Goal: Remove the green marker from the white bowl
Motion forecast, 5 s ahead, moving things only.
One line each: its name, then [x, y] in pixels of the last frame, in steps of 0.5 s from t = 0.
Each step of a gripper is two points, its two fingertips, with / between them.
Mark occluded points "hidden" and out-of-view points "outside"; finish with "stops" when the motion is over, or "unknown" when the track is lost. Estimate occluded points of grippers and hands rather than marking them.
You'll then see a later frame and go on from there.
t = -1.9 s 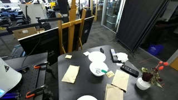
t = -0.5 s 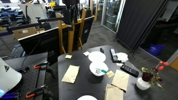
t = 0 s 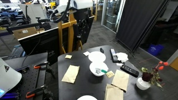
gripper: [82, 40]/[87, 33] [86, 51]/[92, 44] [88, 54]/[94, 48] [89, 56]/[94, 49] [91, 61]/[96, 54] [94, 64]/[98, 59] [96, 67]/[99, 63] [98, 70]/[101, 66] [99, 71]/[102, 67] [100, 72]/[103, 68] [101, 71]/[102, 70]

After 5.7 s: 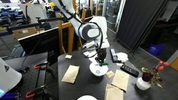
green-capped marker: [102, 64] [99, 57] [93, 56] [88, 63] [84, 67] [84, 69] [85, 74] [85, 80] [85, 84] [85, 85] [85, 86]
gripper: [101, 66]/[103, 64] [99, 58]/[100, 57] [94, 58]/[94, 56] [88, 66]/[88, 63] [85, 69]/[84, 67] [85, 70]/[84, 68] [88, 76]/[86, 74] [88, 81]/[85, 78] [87, 85]/[85, 83] [87, 87]/[85, 84] [88, 88]/[86, 85]

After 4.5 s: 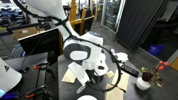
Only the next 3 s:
gripper: [87, 87]/[85, 84] [88, 88]/[86, 85] [90, 89]/[86, 84] [94, 90]/[86, 80] [95, 84]/[86, 75] [88, 74]/[80, 64] [84, 64]/[75, 56]

